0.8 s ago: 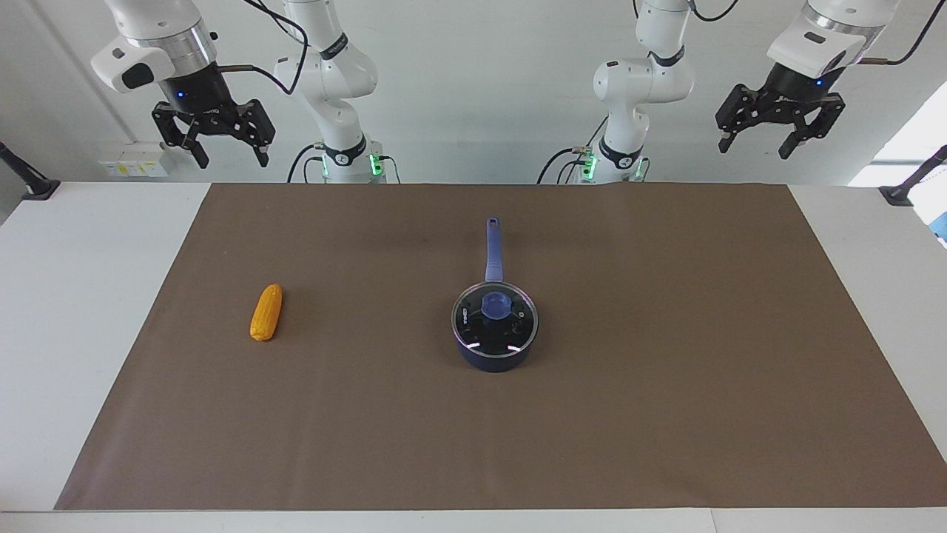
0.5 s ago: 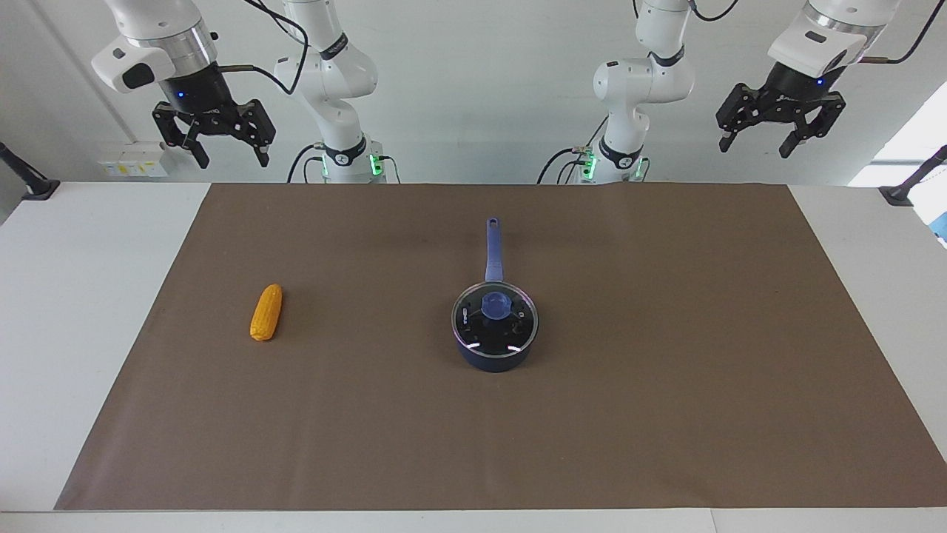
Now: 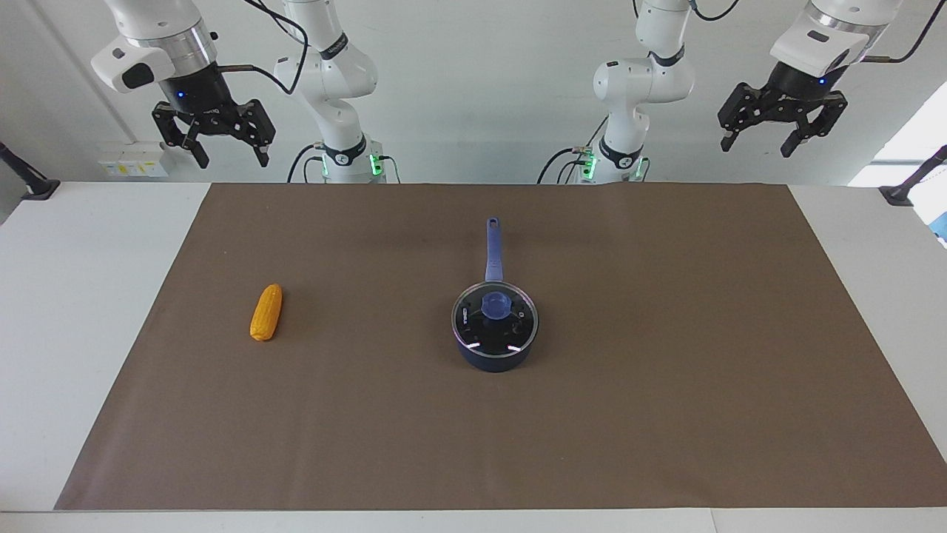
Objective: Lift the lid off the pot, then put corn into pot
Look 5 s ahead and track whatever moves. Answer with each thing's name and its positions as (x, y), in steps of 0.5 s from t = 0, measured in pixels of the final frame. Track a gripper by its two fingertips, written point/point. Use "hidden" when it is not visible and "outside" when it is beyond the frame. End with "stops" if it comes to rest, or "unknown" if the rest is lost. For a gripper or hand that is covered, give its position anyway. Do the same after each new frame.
yellow corn cob: (266, 312) (266, 312) (266, 312) (266, 312) (266, 312) (268, 312) (273, 308) (268, 309) (274, 315) (301, 313) (327, 302)
glass lid with blue knob: (494, 317) (494, 317) (494, 317) (494, 317) (494, 317) (494, 317) (494, 317) (496, 318) (502, 316) (518, 304) (578, 305)
robot's left gripper: (727, 148)/(783, 153) (709, 151)/(767, 158) (656, 180)/(712, 188) (576, 228)/(628, 235) (517, 266)/(566, 272) (480, 298)/(526, 303) (477, 307)/(521, 312) (476, 307)/(516, 313) (489, 313)/(513, 316) (494, 294)/(520, 297) (565, 294)/(592, 298)
robot's right gripper: (207, 163)/(263, 163) (211, 188)/(266, 187) (227, 259)/(278, 259) (236, 302)/(281, 304) (246, 324)/(288, 326) (247, 325)/(287, 327) (249, 322)/(285, 318) (257, 324)/(276, 322) (267, 328)/(288, 328) (297, 329)/(319, 329) (307, 315)/(329, 315)

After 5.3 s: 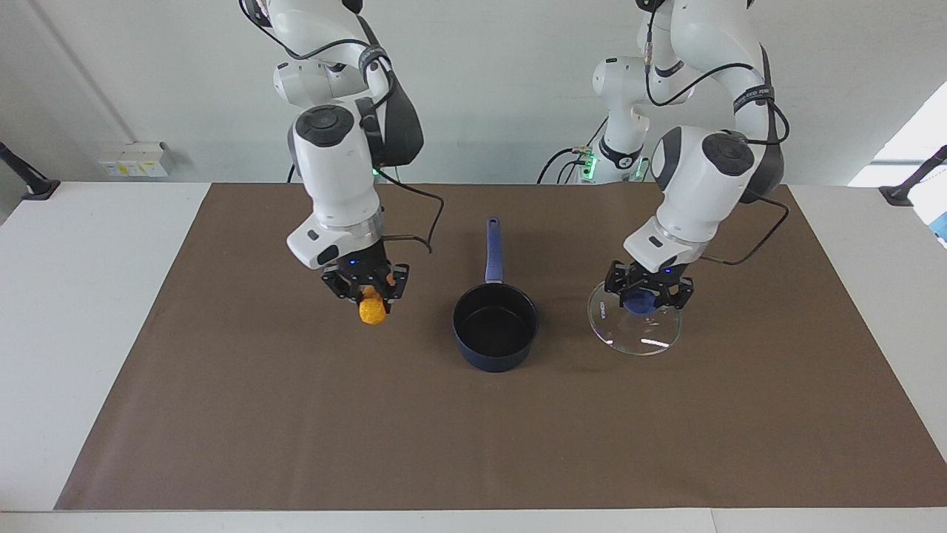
yellow corn cob: (371, 298) (457, 319) (496, 323) (496, 330) stops
glass lid with blue knob: (636, 317) (691, 325) (709, 332) (707, 343) stops
robot's left gripper: (616, 306)/(641, 312) (675, 317)/(699, 323) (696, 332)/(719, 338) (696, 339)/(718, 344) (691, 335)/(726, 344) (718, 323)/(764, 334) (737, 264)/(789, 272) (764, 186)/(824, 194) (755, 169)/(814, 178) (755, 158)/(815, 167) (754, 156)/(814, 165)
robot's right gripper: (360, 310)/(383, 310) (446, 333)/(467, 334) (487, 337)/(507, 338) (487, 343)/(507, 344) (477, 341)/(518, 342) (466, 334)/(513, 335) (369, 292)/(422, 295) (278, 251)/(333, 253) (234, 179)/(291, 183) (230, 175)/(287, 173) (224, 166)/(279, 164)

